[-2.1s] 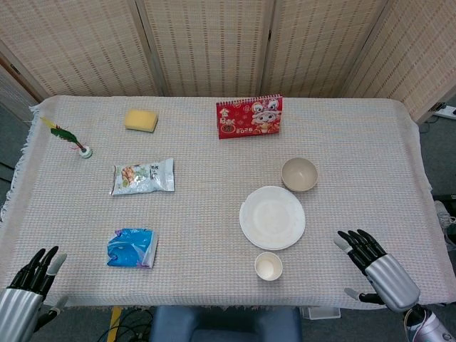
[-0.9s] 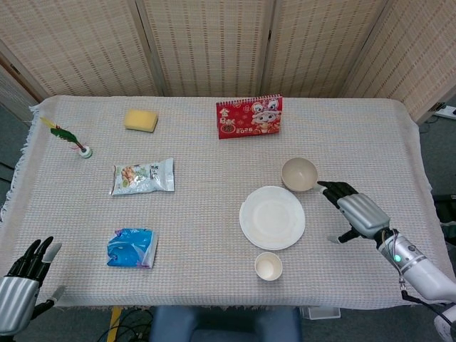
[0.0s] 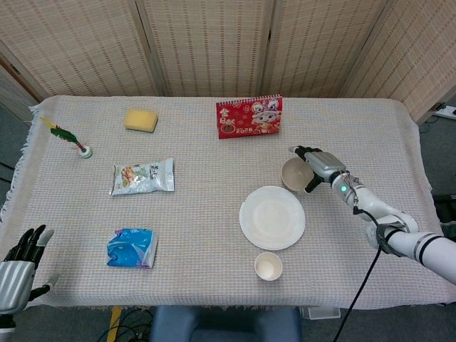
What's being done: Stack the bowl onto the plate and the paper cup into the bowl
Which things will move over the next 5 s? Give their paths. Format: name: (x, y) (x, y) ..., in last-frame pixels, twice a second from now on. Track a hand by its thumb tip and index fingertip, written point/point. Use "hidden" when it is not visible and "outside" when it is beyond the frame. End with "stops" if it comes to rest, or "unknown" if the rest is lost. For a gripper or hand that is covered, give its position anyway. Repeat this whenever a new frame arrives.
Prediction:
beige bowl: (299, 175) (299, 175) (299, 175) (296, 173) (289, 173) (284, 198) (277, 214) stops
left robot hand: (58, 274)/(53, 230) (58, 272)/(53, 228) (59, 272)/(55, 229) (60, 272)/(56, 229) (62, 272)/(58, 229) (64, 273)/(61, 231) (63, 278)/(58, 234) (61, 275)/(56, 232) (66, 275)/(63, 233) (67, 277)/(63, 235) (63, 278)/(57, 236)
right robot hand: (301, 193)/(289, 149) (297, 191)/(288, 150) (297, 193)/(289, 153) (295, 193)/(287, 152) (292, 193)/(280, 152) (289, 218)/(271, 178) (284, 237)/(263, 197) (285, 240)/(262, 196) (290, 245)/(265, 198) (288, 277)/(252, 233) (288, 282)/(255, 248)

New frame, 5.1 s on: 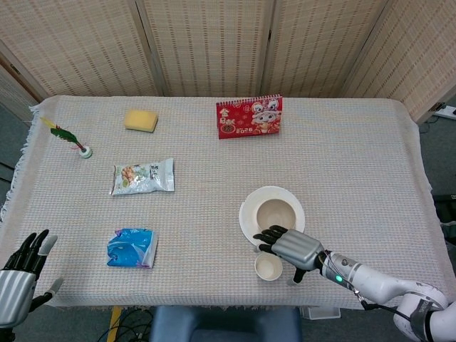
white paper cup: (269, 266) (269, 266) (267, 264) (267, 248) (273, 224) (280, 218) (280, 218) (280, 217) stops
right robot hand: (289, 283)/(255, 250) (286, 284)/(253, 252) (281, 279)/(253, 252) (277, 261)/(255, 236) (281, 238)/(262, 211) (288, 231)/(269, 204) (287, 231)/(270, 204) (289, 231)/(270, 203) (296, 231)/(272, 193) (313, 236)/(294, 190) (344, 258)/(333, 211)

